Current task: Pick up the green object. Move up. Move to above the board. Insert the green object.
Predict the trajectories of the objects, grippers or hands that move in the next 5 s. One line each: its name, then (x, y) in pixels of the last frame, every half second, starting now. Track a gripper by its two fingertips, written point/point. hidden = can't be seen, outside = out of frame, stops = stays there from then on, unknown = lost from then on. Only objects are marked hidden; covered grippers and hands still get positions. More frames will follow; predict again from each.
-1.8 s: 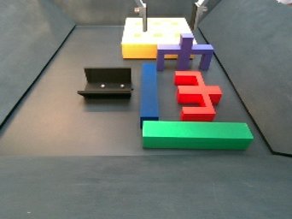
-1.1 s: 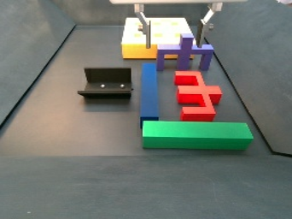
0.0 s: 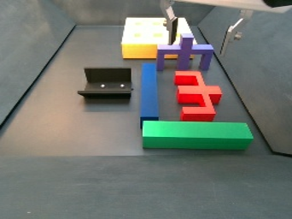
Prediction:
gripper: (172, 42)/(219, 52) (177, 41)/(220, 57) (181, 40)/(217, 59) (186, 41)/(212, 65) (194, 59)/(210, 87) (200, 80)/(211, 112) (199, 94)/(209, 126) (201, 105)/(212, 138) (200, 110)/(209, 142) (196, 117)/(204, 150) (194, 117)/(201, 150)

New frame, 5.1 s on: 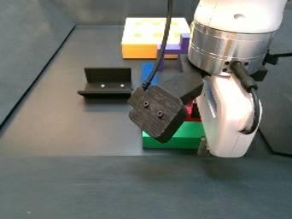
green bar: (197, 135) (198, 136) (199, 137) (200, 136) (201, 136) (196, 134) (206, 106) (228, 22) (217, 3) hidden hidden
gripper: (194, 117)/(201, 150) (196, 119)/(203, 152) (198, 127)/(202, 142) (199, 125)/(202, 140) (201, 126)/(204, 141) (197, 125)/(200, 140) (205, 103)/(210, 119) (241, 7)/(255, 17) outside outside outside

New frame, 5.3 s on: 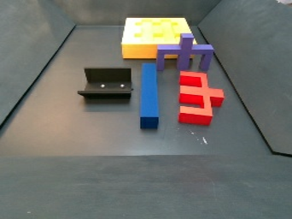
green bar: hidden hidden hidden hidden hidden (158, 11) (159, 12) (162, 16) (164, 19) (166, 21) (168, 23)
gripper: outside outside outside outside outside (151, 4)/(162, 3) (151, 5)/(162, 4) (153, 10)/(163, 8) (156, 14)/(167, 12) (160, 18)/(170, 16) (162, 20)/(173, 19)

